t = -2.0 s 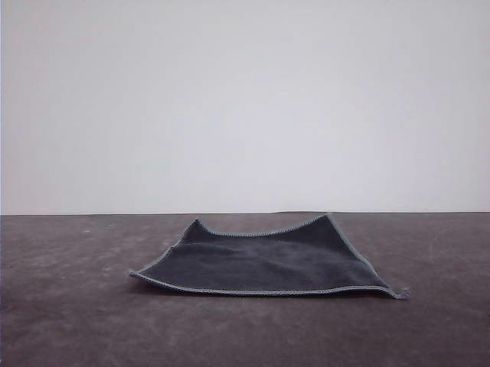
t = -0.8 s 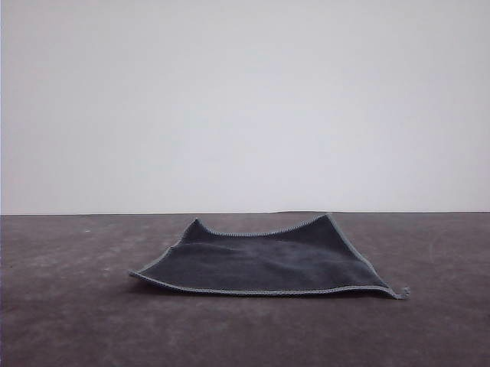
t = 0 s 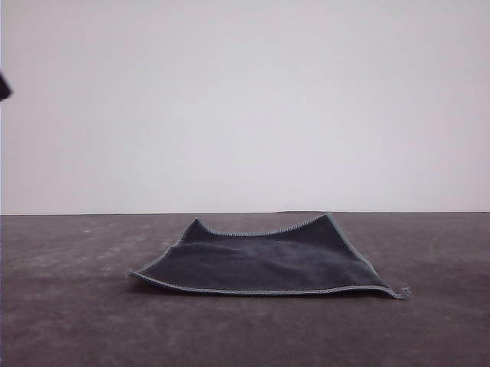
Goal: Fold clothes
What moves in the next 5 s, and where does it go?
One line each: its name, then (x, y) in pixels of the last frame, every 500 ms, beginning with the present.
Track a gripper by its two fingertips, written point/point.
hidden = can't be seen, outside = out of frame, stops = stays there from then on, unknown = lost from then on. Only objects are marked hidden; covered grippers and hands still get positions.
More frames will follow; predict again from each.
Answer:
grey and purple cloth: (267, 261) (267, 261) (267, 261) (267, 261) (267, 261) (267, 261) (268, 261) (268, 261) (268, 260) (269, 258) (269, 252)
robot's left gripper: (5, 93)/(5, 93) (22, 115)/(64, 91) (23, 109)/(60, 87) (76, 161)/(112, 139) (143, 200)/(172, 181) (181, 235)/(206, 220) (214, 240)/(237, 224) (202, 243)/(225, 225) (202, 240)/(207, 236) (198, 244)/(198, 244) (197, 228)/(197, 228)
robot's right gripper: outside (465, 110)/outside (465, 115)/outside (411, 166)/(439, 183) (358, 208)/(380, 223) (342, 198)/(362, 213) (342, 207)/(361, 222) (317, 219)/(334, 235) (312, 233)/(312, 233) (313, 233)/(313, 233) (313, 210)/(313, 210)

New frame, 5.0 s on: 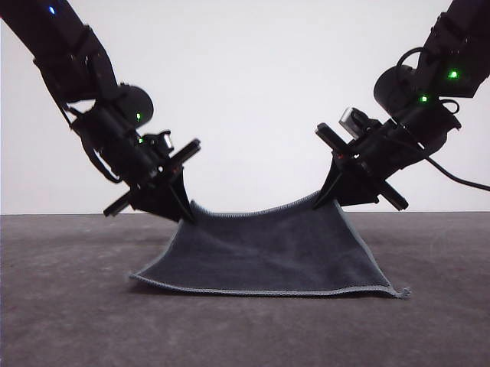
grey and purple cloth: (269, 252) (260, 249) (261, 244) (263, 248) (263, 254) (266, 273) (266, 273) (266, 273) (266, 273) (263, 271) (239, 264)
robot's left gripper: (197, 228)/(197, 228) (197, 209)/(197, 209) (190, 200)/(190, 200) (176, 218)/(177, 218) (154, 253)/(179, 236) (119, 155)/(144, 136) (39, 144)/(67, 125) (40, 130)/(67, 111) stops
robot's right gripper: (313, 210)/(313, 210) (314, 215)/(315, 215) (309, 193)/(309, 193) (334, 209)/(334, 209) (335, 201)/(350, 214) (375, 136)/(391, 151) (394, 139)/(413, 156) (379, 237)/(400, 251) (348, 257)/(373, 279) (343, 273)/(343, 273) (310, 226)/(310, 226)

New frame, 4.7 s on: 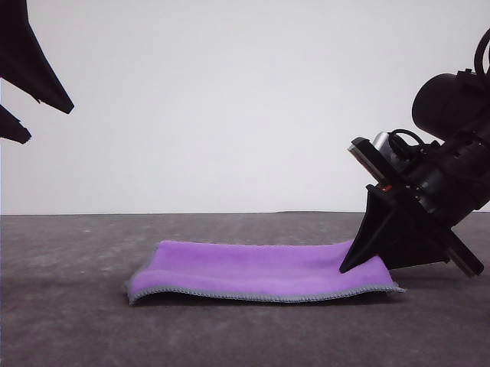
grey and purple cloth: (263, 271) (228, 261) (202, 259) (187, 264) (181, 268) stops
robot's left gripper: (40, 130)/(67, 111) (40, 130)/(67, 111) (40, 130)/(67, 111) (40, 130)/(67, 111) (40, 130)/(67, 111) (40, 130)/(67, 111) (56, 118)/(56, 118) (58, 116)/(58, 116) outside outside outside
robot's right gripper: (343, 274)/(343, 274) (289, 214)/(289, 214) (192, 206)/(192, 206) (165, 206)/(188, 232) (283, 148)/(305, 159) (378, 127)/(401, 136) (404, 141)/(405, 142) (403, 140)/(404, 140) (403, 140)/(404, 140) (402, 138)/(403, 138) (388, 116)/(389, 116)

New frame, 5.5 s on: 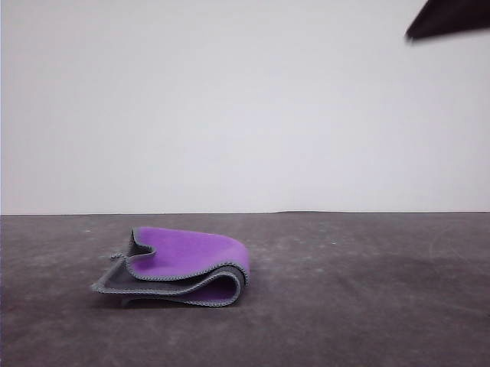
robot's right gripper: (407, 36)/(408, 36) outside outside outside stops

